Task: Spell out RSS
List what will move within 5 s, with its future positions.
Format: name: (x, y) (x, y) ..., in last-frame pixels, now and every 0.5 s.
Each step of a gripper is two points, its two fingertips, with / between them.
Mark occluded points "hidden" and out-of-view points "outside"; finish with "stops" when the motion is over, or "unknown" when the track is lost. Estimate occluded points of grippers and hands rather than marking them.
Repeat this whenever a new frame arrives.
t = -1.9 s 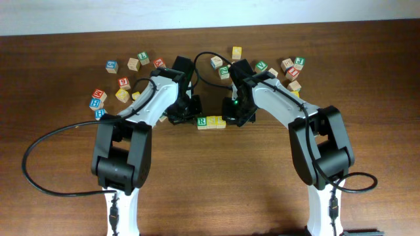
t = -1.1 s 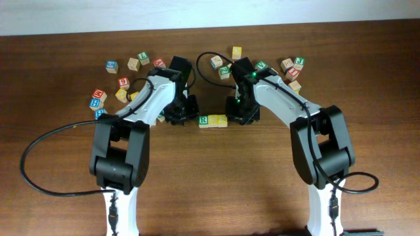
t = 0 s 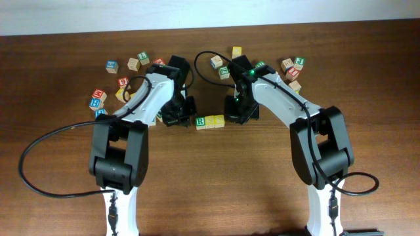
robot's left gripper: (188, 124)/(188, 124) (193, 124)/(193, 124) (187, 126)/(194, 124) (174, 128)/(185, 125) (166, 112)/(176, 109) (193, 132)/(193, 132) (195, 134)/(195, 134) (182, 126)/(182, 126) (184, 124)/(184, 124) (190, 122)/(190, 122) (191, 122)/(191, 122)
robot's right gripper: (232, 121)/(232, 121) (225, 122)/(225, 122) (226, 122)/(230, 123) (227, 117)/(233, 117) (246, 109)/(252, 109) (263, 116)/(268, 116) (271, 103)/(279, 104) (257, 106)/(257, 106) (234, 119)/(234, 119) (232, 118)/(232, 118) (228, 122)/(228, 122)

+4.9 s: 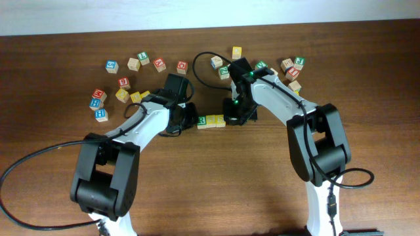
robot's left gripper: (191, 123)/(191, 123) (192, 121)/(192, 121) (192, 123)/(192, 123) (191, 123)/(191, 123) (194, 124)/(194, 124) (194, 124)/(194, 124) (187, 127)/(192, 125) (180, 127)/(180, 127) (179, 128)/(179, 128) (177, 122)/(177, 122) (147, 137)/(179, 126)
robot's right gripper: (229, 123)/(229, 123) (225, 121)/(225, 121) (226, 122)/(226, 122) (227, 121)/(227, 121) (227, 121)/(227, 121) (227, 123)/(228, 123) (233, 123)/(233, 123) (232, 119)/(232, 119) (226, 121)/(227, 121) (247, 112)/(247, 112) (274, 129)/(313, 131)

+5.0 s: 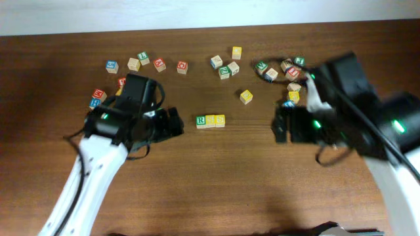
robot's left gripper: (147, 137)/(179, 126) (135, 167)/(170, 159) (126, 191)/(159, 175) (126, 191)/(159, 175) (126, 192)/(159, 176) stops
robot's right gripper: (274, 129)/(313, 131) (301, 176)/(339, 175) (301, 177)/(339, 176) (301, 177)/(339, 176) (310, 177)/(348, 179) (330, 171)/(371, 180) (299, 156)/(337, 147) (286, 152)/(321, 139) (280, 153)/(314, 137) (282, 147)/(316, 134) (285, 146)/(318, 137)

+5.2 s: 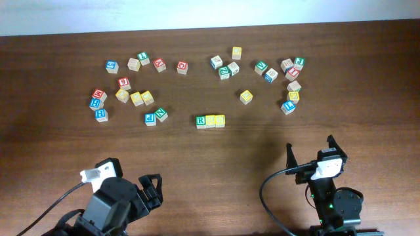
robot's left gripper: (124, 195)/(157, 178) (124, 195)/(157, 178) (124, 195)/(157, 178) (124, 195)/(157, 178) (135, 172)/(170, 167) (125, 142)/(162, 153) (119, 142)/(157, 154) (114, 141)/(152, 149) (105, 149)/(141, 148) (99, 153)/(135, 148) (99, 152)/(135, 149)

